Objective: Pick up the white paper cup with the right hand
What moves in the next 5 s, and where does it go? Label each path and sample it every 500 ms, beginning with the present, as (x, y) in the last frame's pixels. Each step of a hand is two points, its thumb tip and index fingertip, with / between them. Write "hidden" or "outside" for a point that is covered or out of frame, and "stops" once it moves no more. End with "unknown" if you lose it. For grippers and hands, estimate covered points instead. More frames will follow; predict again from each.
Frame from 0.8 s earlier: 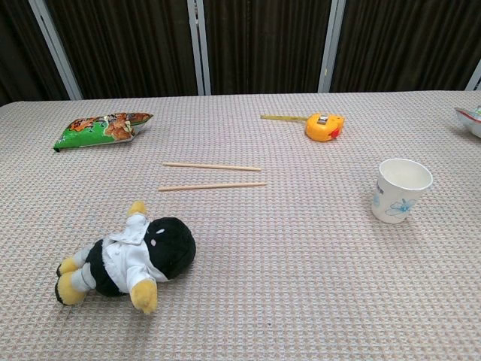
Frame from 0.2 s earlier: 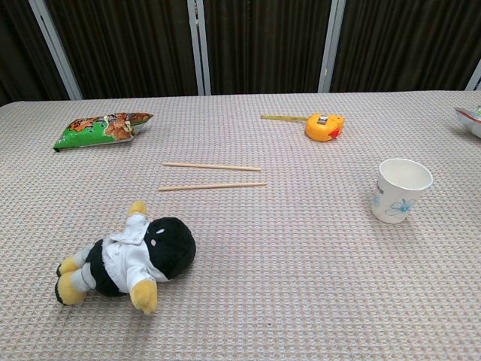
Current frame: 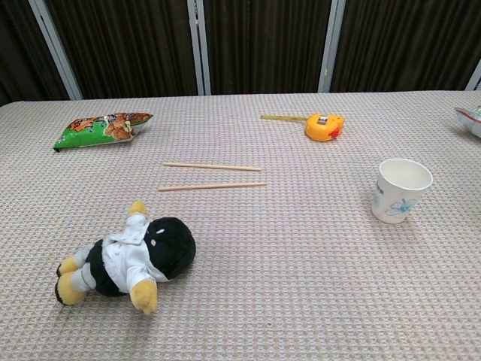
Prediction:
white paper cup with blue flower print: (399, 191) (399, 191) (399, 191) (399, 191) (397, 189) (406, 182) (432, 186) (456, 187) (460, 183) (454, 178) (430, 165)
right robot hand: outside outside (447, 214)/(407, 134) (416, 205)/(388, 150) (399, 195)/(386, 163) (407, 184)/(399, 155) (434, 185)/(430, 159) (464, 189)/(450, 139) (463, 201)/(445, 151) (451, 197)/(440, 161) (423, 180)/(424, 147)

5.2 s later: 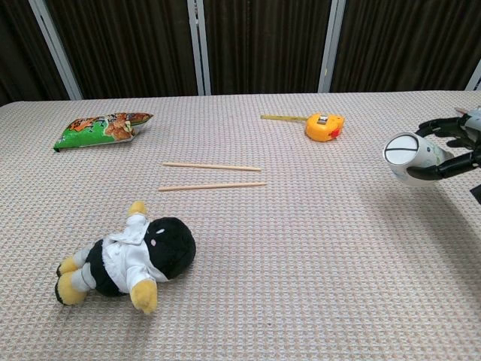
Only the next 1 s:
white paper cup with blue flower print: (416, 159) (424, 178) (439, 184)
right robot hand: (407, 170)/(415, 136) (416, 183)/(425, 154) (436, 192)/(439, 154)

